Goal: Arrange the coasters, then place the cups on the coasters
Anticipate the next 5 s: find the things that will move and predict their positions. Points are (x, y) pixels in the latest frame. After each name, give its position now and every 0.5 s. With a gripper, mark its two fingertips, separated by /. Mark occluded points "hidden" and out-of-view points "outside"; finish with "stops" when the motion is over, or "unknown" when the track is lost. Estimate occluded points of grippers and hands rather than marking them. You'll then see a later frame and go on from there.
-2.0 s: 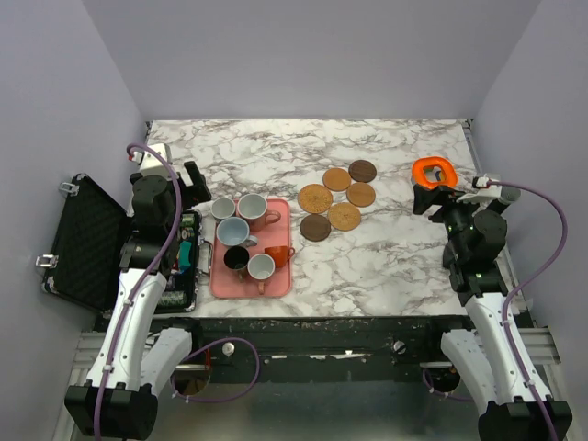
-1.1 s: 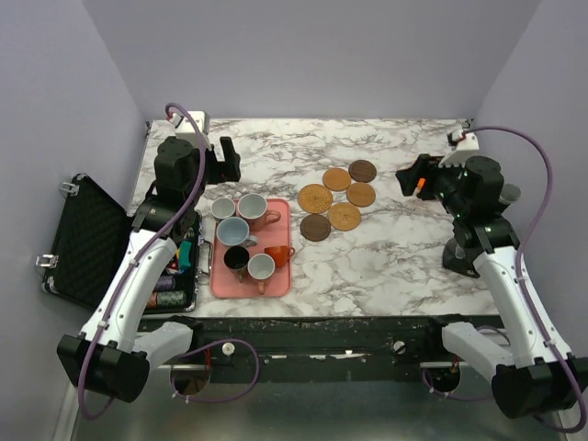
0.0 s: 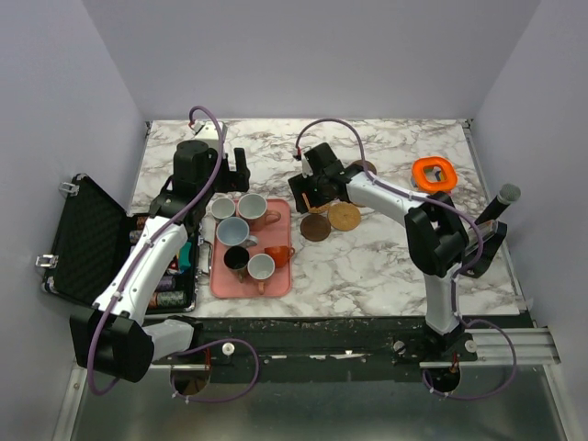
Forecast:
woven rattan coaster: (315, 198) (315, 198) (315, 198) (315, 198) (315, 198) (316, 199) (320, 209) stops
robot's left gripper: (217, 169)/(249, 172) (218, 169)/(249, 172) (218, 169)/(249, 172) (219, 170)/(250, 172) (222, 171)/(252, 174) (224, 172)/(254, 175) (226, 172)/(256, 176) stops
robot's right gripper: (298, 210)/(316, 201) (302, 217)/(322, 209) (304, 211)/(326, 205) (306, 209)/(328, 202) (294, 202)/(313, 194) (294, 208)/(311, 202) (299, 218)/(315, 211) (297, 210)/(316, 202) (337, 232)/(359, 226) (346, 241)/(368, 237) (346, 234)/(365, 232)

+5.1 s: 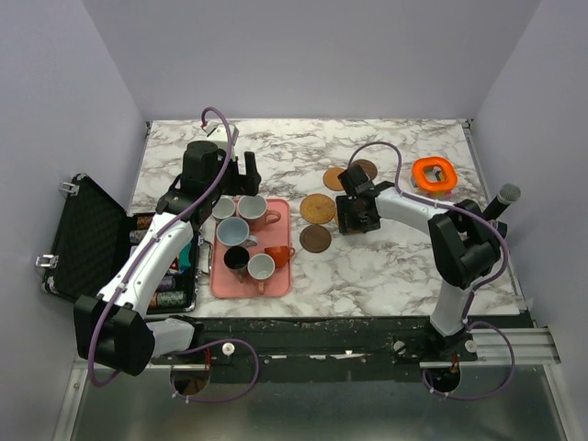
woven rattan coaster: (352, 219) (348, 209) (346, 204) stops
dark brown wooden coaster: (315, 239) (315, 239) (315, 239) (315, 239) (315, 239) (317, 237) (318, 235) (321, 233) (325, 231) (329, 230) (330, 229)
robot's right gripper: (345, 231)/(365, 230) (340, 223)/(359, 221) (338, 216)/(357, 215) (334, 206)/(357, 203) (306, 239)/(328, 230) (305, 248)/(322, 239) (307, 245)/(325, 236) (314, 236)/(332, 229) (316, 234)/(334, 227) (317, 233)/(335, 226) (317, 225)/(341, 216)

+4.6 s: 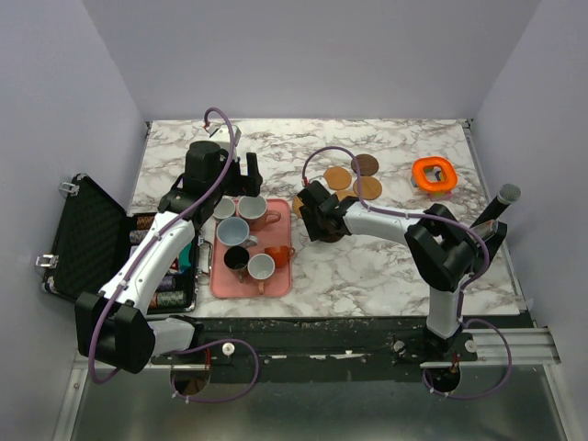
light wooden coaster: (367, 188) (367, 188) (367, 188) (367, 188) (367, 188) (367, 188) (367, 188) (368, 189) (369, 190) (373, 196) (376, 204)
robot's right gripper: (316, 233)/(335, 226) (316, 220)/(341, 210) (358, 189)/(378, 188) (373, 185)/(389, 185) (376, 194)/(391, 193) (378, 201)/(394, 200) (375, 186)/(392, 187) (370, 189)/(390, 191) (372, 197)/(393, 198) (374, 203)/(395, 204) (376, 210)/(398, 211)

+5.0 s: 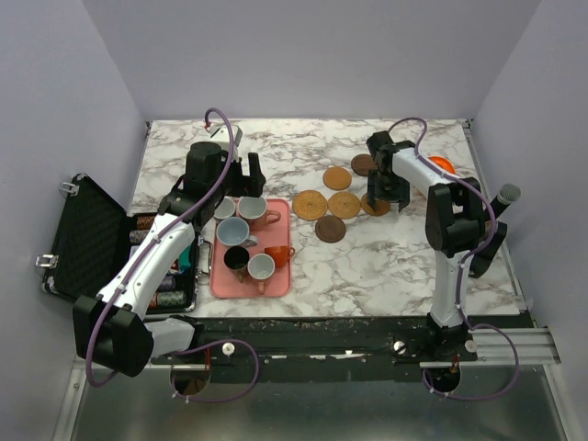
dark brown wooden coaster: (365, 165) (365, 165) (365, 165) (365, 165) (365, 166) (368, 172) (371, 177) (373, 180) (373, 180) (374, 183) (375, 185)
robot's right gripper: (376, 211)/(398, 211) (376, 213)/(398, 213) (373, 203)/(395, 204) (361, 160)/(371, 162) (353, 165)/(364, 169) (360, 172)/(373, 178) (363, 179)/(377, 185) (358, 173)/(375, 171) (359, 184)/(372, 180) (365, 192)/(373, 190) (368, 193)/(376, 191)

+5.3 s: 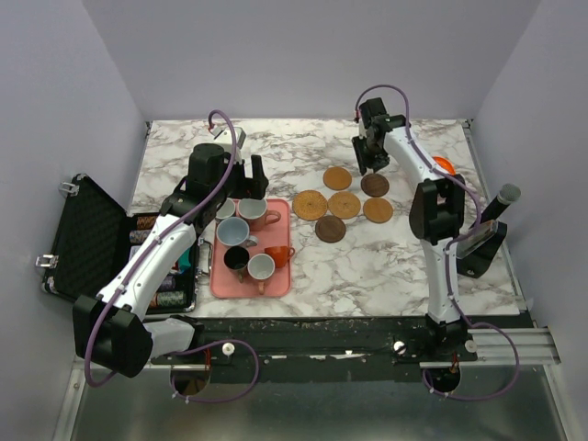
light wooden coaster: (378, 210) (378, 210) (378, 223) (378, 238) (379, 253) stops
dark brown wooden coaster: (375, 185) (375, 185) (372, 197) (369, 212) (366, 227) stops
light wooden coaster: (337, 178) (337, 178) (337, 178) (337, 178) (337, 178) (337, 178) (337, 178) (350, 182) (369, 186) stops
robot's right gripper: (362, 174)/(373, 172) (362, 189)/(370, 187) (368, 207)/(374, 206) (370, 227)/(375, 227) (354, 233)/(360, 233) (341, 185)/(357, 184) (327, 176)/(342, 176) (337, 177)/(351, 180) (362, 184)/(377, 189) (363, 173)/(380, 174) (353, 184)/(370, 183)

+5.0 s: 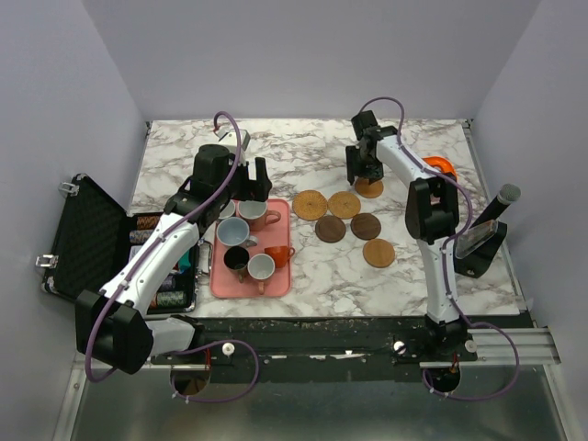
light wooden coaster: (369, 186) (375, 194) (381, 204) (381, 205) (381, 205) (381, 205) (381, 205) (379, 203) stops
robot's right gripper: (353, 184)/(370, 183) (361, 190)/(373, 190) (367, 205)/(378, 206) (370, 195)/(386, 197) (390, 207)/(400, 209) (384, 204)/(393, 207) (387, 207)/(398, 211) (384, 205)/(393, 208) (384, 205)/(393, 208) stops

